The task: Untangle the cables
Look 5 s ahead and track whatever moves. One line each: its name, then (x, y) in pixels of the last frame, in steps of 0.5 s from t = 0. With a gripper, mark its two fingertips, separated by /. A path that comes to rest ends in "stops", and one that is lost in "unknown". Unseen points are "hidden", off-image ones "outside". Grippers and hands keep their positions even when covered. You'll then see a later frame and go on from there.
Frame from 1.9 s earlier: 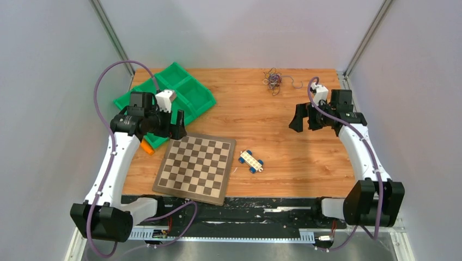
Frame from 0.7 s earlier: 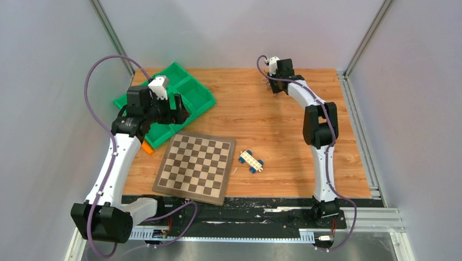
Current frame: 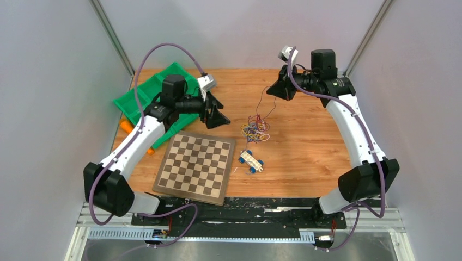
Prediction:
tangled multicolour cable bundle: (256, 128) (268, 116) (262, 146) (264, 145) (265, 147) (271, 141) (293, 134) (303, 131) stops
blue cable: (252, 136) (270, 119) (272, 159) (273, 155) (274, 156) (277, 154) (292, 143) (278, 134) (268, 133) (263, 133) (263, 133)
black cable: (261, 118) (269, 114) (267, 142) (265, 142) (265, 144) (270, 137) (267, 111) (251, 86) (246, 103) (246, 115) (254, 110)
yellow cable: (255, 131) (268, 116) (260, 146) (262, 144) (263, 146) (268, 136) (264, 105) (251, 77) (261, 103) (266, 117) (272, 118)
pale violet-blue cable: (255, 129) (268, 116) (262, 146) (263, 145) (264, 147) (270, 142) (290, 133) (292, 125) (287, 128) stops
robot's left gripper: (224, 107)/(231, 121) (254, 113)/(258, 128) (247, 121)/(252, 135) (245, 129)/(252, 137) (252, 136)/(259, 139) (263, 136)/(263, 136) (257, 92)/(257, 92) (236, 44)/(236, 44) (238, 42)/(238, 42) (253, 88)/(253, 88) (261, 81)/(261, 81)
robot's right gripper: (267, 91)/(268, 91) (265, 99)/(265, 99) (280, 144)/(290, 136) (268, 136)/(277, 131) (266, 146)/(271, 145) (272, 143)/(273, 143) (297, 134)/(298, 134) (309, 131)/(309, 131) (308, 131)/(311, 130) (289, 111)/(300, 106) (251, 110)/(260, 97)

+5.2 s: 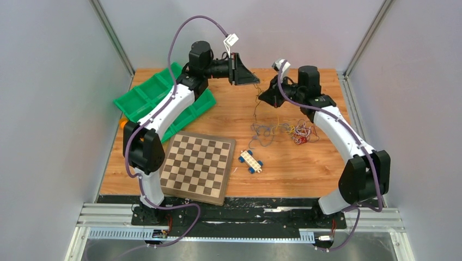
blue cable: (263, 133) (270, 133) (272, 134) (273, 134) (274, 134) (240, 89) (202, 54) (169, 60) (168, 60) (166, 59) (168, 68)
black cable: (257, 107) (292, 92) (303, 96) (302, 99) (300, 110) (289, 127) (280, 141) stops
yellow cable: (274, 119) (295, 123) (298, 120) (299, 125) (299, 128) (295, 134) (293, 140) stops
pale violet-blue cable: (284, 130) (284, 128) (284, 128) (285, 129) (285, 131) (283, 134) (281, 137) stops
robot's left gripper: (258, 79)/(259, 79) (240, 96)/(249, 103) (258, 124)/(264, 131) (263, 122)/(270, 129) (270, 123)/(270, 123) (257, 56)/(257, 56) (187, 39)/(187, 39) (160, 53)/(160, 53) (160, 56)/(160, 56) (154, 49)/(154, 49) (158, 65)/(164, 67)
robot's right gripper: (259, 97)/(260, 97) (296, 87)/(297, 87) (306, 90)/(307, 90) (307, 92)/(307, 92) (302, 109)/(302, 109) (288, 135)/(288, 135) (287, 135)/(287, 135) stops

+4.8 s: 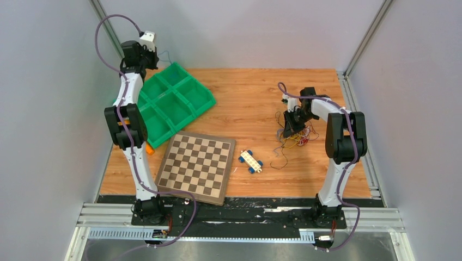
blue cable: (166, 64) (172, 75) hidden (172, 75) (172, 75) hidden (172, 75) stops
black cable: (279, 143) (277, 138) (274, 109) (258, 131) (255, 118) (235, 81) (212, 50) (166, 50) (148, 57) (142, 65) (129, 63)
yellow cable: (294, 141) (291, 137) (286, 123) (288, 135) (291, 136) (292, 138) stops
robot's left gripper: (158, 58)/(158, 58) (156, 62)/(172, 68) (189, 66)/(201, 87) (244, 98)/(244, 117) (248, 106)/(248, 106) (227, 36)/(227, 36) (195, 21)/(195, 21) (152, 35)/(152, 35) (132, 36)/(132, 36) (129, 51)/(129, 51) (111, 37)/(111, 37)
robot's right gripper: (284, 136)/(284, 136) (282, 130)/(282, 130) (276, 102)/(276, 102) (256, 124)/(256, 124) (258, 133)/(259, 126) (277, 140)/(277, 140) (281, 134)/(281, 134) stops

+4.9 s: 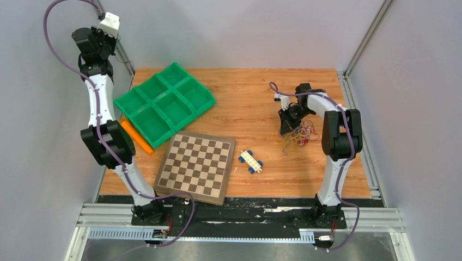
black cable: (127, 61) (140, 76) (150, 81) (153, 89) (153, 90) (149, 81) (151, 85) (154, 91) stops
yellow cable: (290, 141) (290, 141) (290, 141) (290, 141) (290, 141) (290, 141) (290, 141) (290, 141) (290, 141) (291, 139) (291, 130)
robot's left gripper: (110, 35)/(110, 35) (126, 62)/(126, 62) (148, 73)/(148, 73) (151, 81)/(151, 81) (143, 81)/(152, 82) (146, 77)/(146, 77) (150, 88)/(150, 88) (159, 88)/(159, 88) (148, 87)/(162, 85) (150, 74)/(165, 78) (225, 98)/(231, 112)
robot's right gripper: (281, 134)/(281, 134) (281, 134)/(282, 134) (281, 134)/(282, 134) (282, 136)/(282, 136) (282, 137)/(282, 137) (282, 137)/(282, 137) (283, 137)/(283, 137) (283, 137)/(283, 137) (283, 137)/(283, 137) (280, 134)/(280, 134) (269, 98)/(269, 98)

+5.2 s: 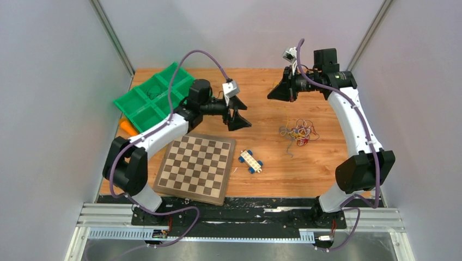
tangled multicolour cable bundle: (300, 133) (301, 133) (302, 132) (292, 131) (273, 129) (269, 127) (271, 127) (276, 129) (277, 130) (279, 131) (281, 132)
yellow cable: (291, 125) (290, 115) (292, 109) (289, 113) (275, 110) (271, 109) (271, 108) (240, 50) (183, 61) (145, 87) (137, 98)
pale violet-blue cable: (287, 138) (289, 136) (288, 134) (281, 129) (265, 122) (259, 122) (258, 121) (260, 123) (263, 123) stops
robot's left gripper: (247, 109)/(251, 124) (282, 115)/(287, 129) (290, 119)/(290, 119) (288, 107)/(288, 107) (282, 94)/(282, 94) (275, 96)/(275, 96) (273, 94)/(273, 94) (250, 42)/(250, 42) (179, 34)/(179, 34) (135, 73)/(135, 73) (132, 82)/(132, 82)
robot's right gripper: (268, 96)/(268, 96) (271, 77)/(271, 77) (286, 67)/(286, 67) (292, 110)/(302, 104) (276, 131)/(282, 128) (278, 125)/(290, 115) (260, 128)/(266, 125) (266, 129)/(271, 128) (268, 131)/(273, 130) (269, 133)/(274, 131) (271, 134)/(276, 132)

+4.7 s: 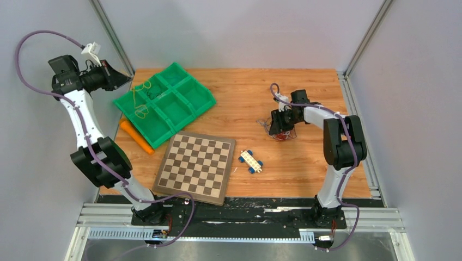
tangled multicolour cable bundle: (281, 132) (281, 132) (281, 132) (281, 132) (281, 132) (279, 131) (276, 125) (276, 125) (277, 126) (284, 132) (291, 135)
yellow cable: (140, 98) (134, 98) (131, 99) (130, 101) (132, 103) (133, 104) (133, 104) (133, 104) (133, 104) (133, 104) hidden
pale violet-blue cable: (265, 125) (265, 125) (265, 125) (265, 125) (265, 126) (264, 130) (259, 125) (258, 127) (260, 127) (257, 119) (229, 86)
robot's left gripper: (131, 78)/(131, 78) (127, 77)/(127, 77) (124, 78)/(124, 78) (121, 91)/(121, 91) (128, 96)/(140, 95) (171, 73)/(184, 83) (248, 122)/(249, 134) (258, 119)/(259, 126) (260, 126)/(260, 126) (247, 114)/(247, 114) (226, 77)/(226, 77)
robot's right gripper: (270, 133)/(275, 132) (271, 134)/(276, 132) (271, 134)/(276, 132) (270, 134)/(276, 132) (271, 134)/(275, 133) (271, 130)/(271, 130) (268, 124)/(268, 124) (267, 126)/(267, 126) (267, 126)/(268, 126) (275, 133)/(275, 132) (284, 136)/(284, 136)

